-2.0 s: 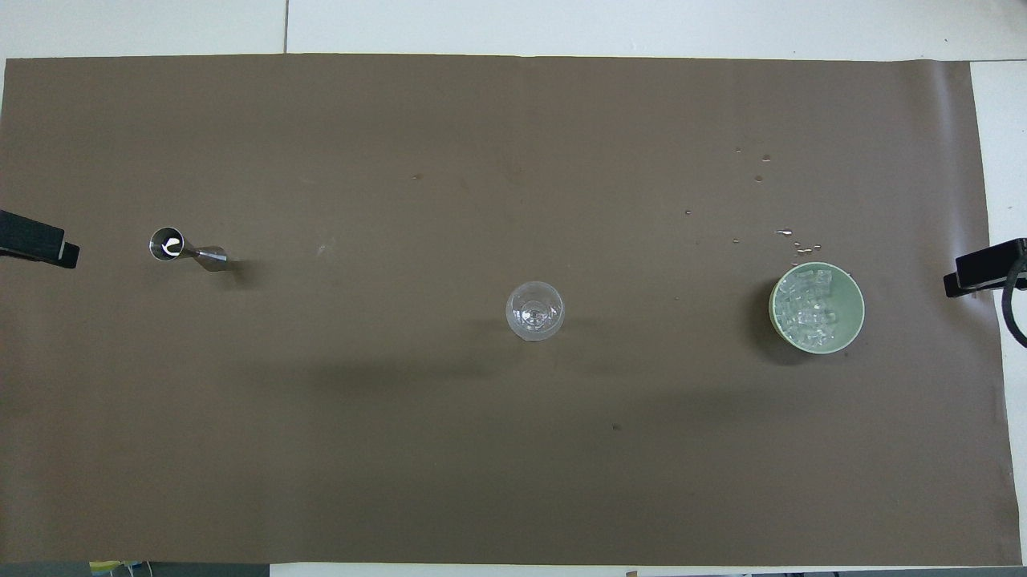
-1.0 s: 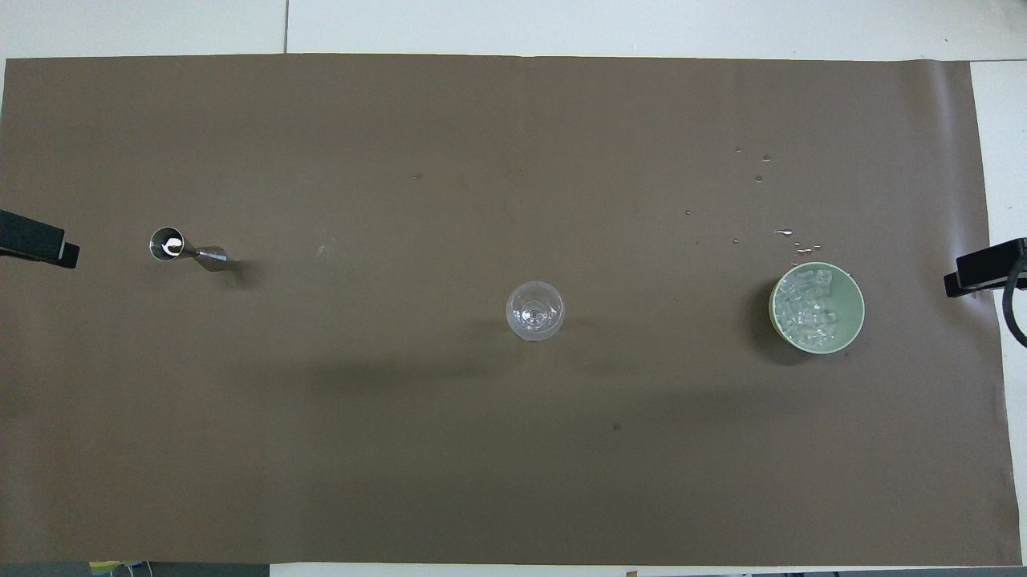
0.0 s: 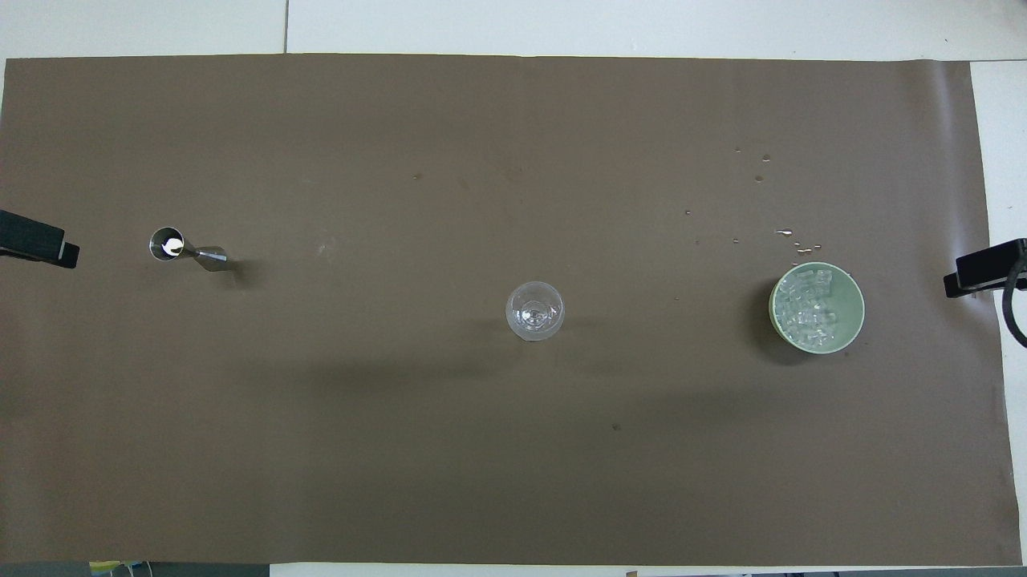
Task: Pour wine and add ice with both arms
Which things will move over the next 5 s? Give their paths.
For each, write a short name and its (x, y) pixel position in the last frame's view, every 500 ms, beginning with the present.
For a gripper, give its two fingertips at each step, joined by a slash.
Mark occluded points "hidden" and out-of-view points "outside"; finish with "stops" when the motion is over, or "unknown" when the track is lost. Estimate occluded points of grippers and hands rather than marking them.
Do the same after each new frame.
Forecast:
robot's left gripper: (67, 257)/outside (67, 257)/outside (67, 257)/outside (67, 257)/outside (73, 255)/outside (69, 226)/(9, 277) (56, 171)/(39, 245) (67, 164)/(74, 231) (93, 194)/(96, 255) (126, 217)/(137, 274) (142, 240)/(157, 294)

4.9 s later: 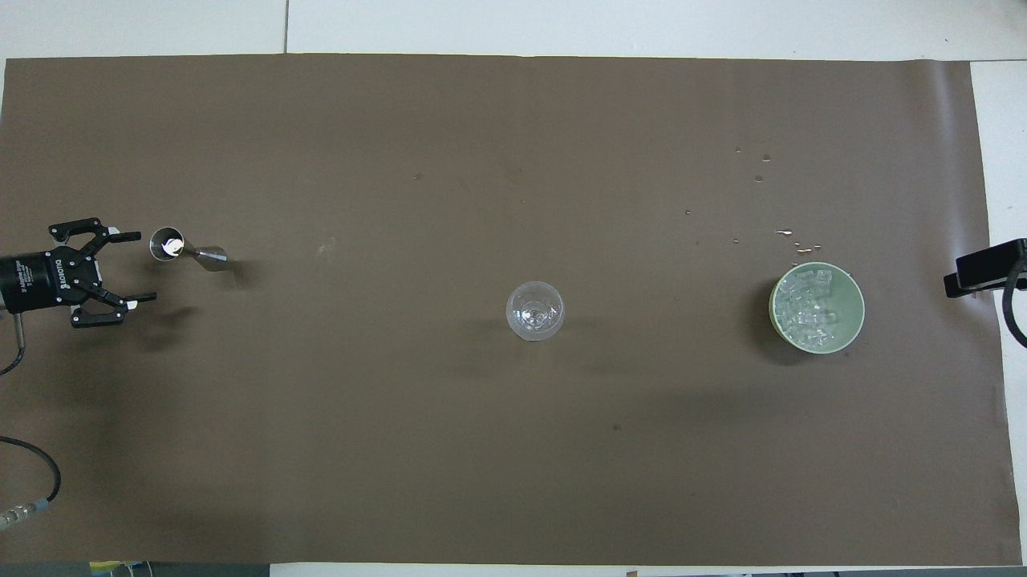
steel jigger: (186, 248) (186, 248) (186, 248) (186, 248) (186, 248) (186, 248) (184, 247) (182, 251) (254, 259) (389, 271) (462, 291)
robot's left gripper: (138, 236)/(152, 291) (179, 222)/(196, 275) (193, 231)/(210, 278) (191, 236)/(208, 280) (183, 230)/(201, 271) (190, 234)/(203, 263) (198, 242)/(203, 254) (189, 237)/(193, 251) (255, 260)/(255, 278) (399, 270)/(400, 286) (459, 290)/(460, 306)
robot's right gripper: outside/(956, 285) outside/(956, 285) outside/(956, 285) outside/(955, 285) (1008, 284)/(927, 284) (924, 311)/(857, 312) (882, 309)/(823, 314) (856, 310)/(807, 314) (842, 317)/(801, 320) (835, 317)/(803, 319) (831, 322)/(800, 324)

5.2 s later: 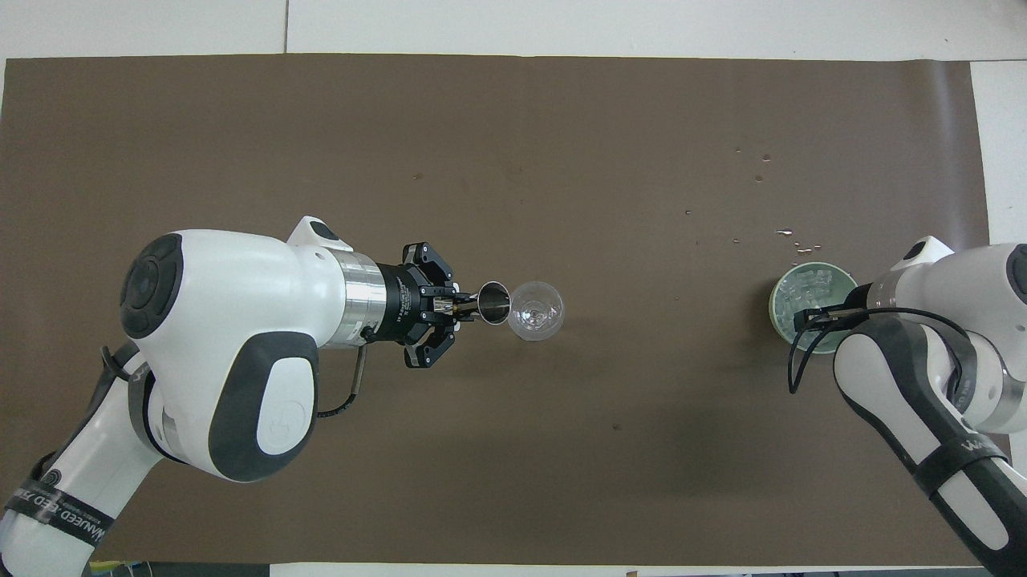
steel jigger: (486, 303) (485, 290) (493, 297) (497, 300) (500, 300) (503, 298) (508, 293) (502, 284) (415, 231) (283, 184) (199, 203)
robot's left gripper: (466, 297)/(466, 314) (463, 281)/(464, 298) (472, 284)/(471, 300) (471, 282)/(469, 298) (473, 278)/(469, 294) (475, 278)/(470, 293) (484, 267)/(479, 283) (480, 268)/(478, 284) (400, 220)/(399, 237) (277, 185)/(280, 201) (206, 205)/(210, 220)
robot's right gripper: (830, 322)/(800, 324) (829, 322)/(801, 324) (829, 318)/(801, 320) (828, 319)/(800, 320) (823, 320)/(802, 321) (820, 321)/(804, 321) (824, 315)/(808, 316) (837, 301)/(820, 302) (806, 280)/(787, 281) (621, 278)/(598, 275) (560, 317)/(539, 315)

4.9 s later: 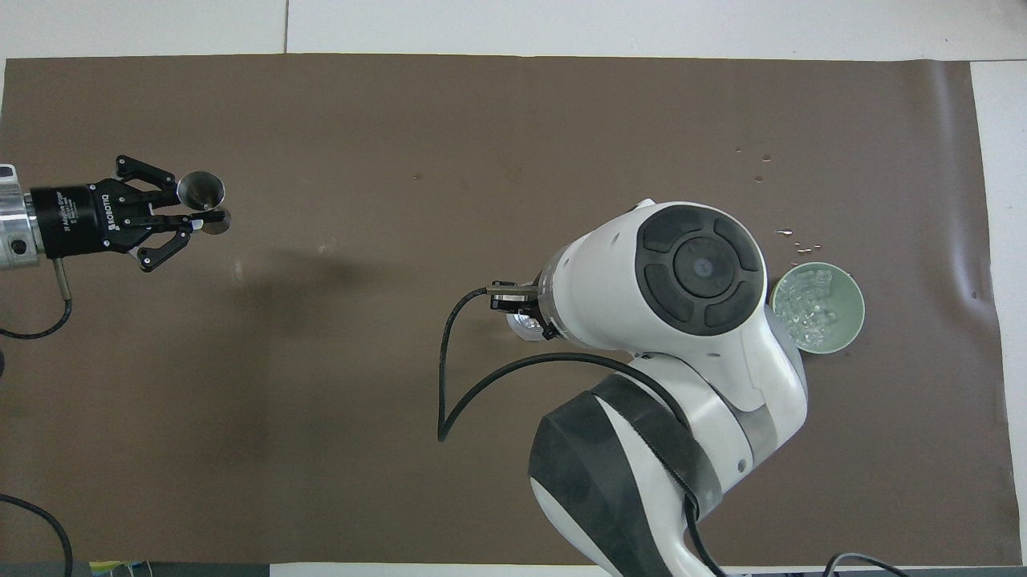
steel jigger: (204, 199) (178, 221) (175, 238) (188, 250) stops
robot's left gripper: (215, 197)/(219, 213) (189, 223)/(193, 236) (190, 234)/(195, 246) (200, 244)/(205, 256) (181, 232)/(202, 278) (142, 241)/(162, 296) (68, 222)/(78, 284) (33, 202)/outside (97, 195)/(23, 224) (65, 227)/outside (49, 262)/outside
robot's right gripper: (560, 310)/(539, 308) (560, 323)/(537, 321) (580, 318)/(542, 315) (736, 286)/(658, 285) (894, 280)/(808, 279) (1018, 270)/(934, 272) outside/(957, 257) outside/(959, 257) stops

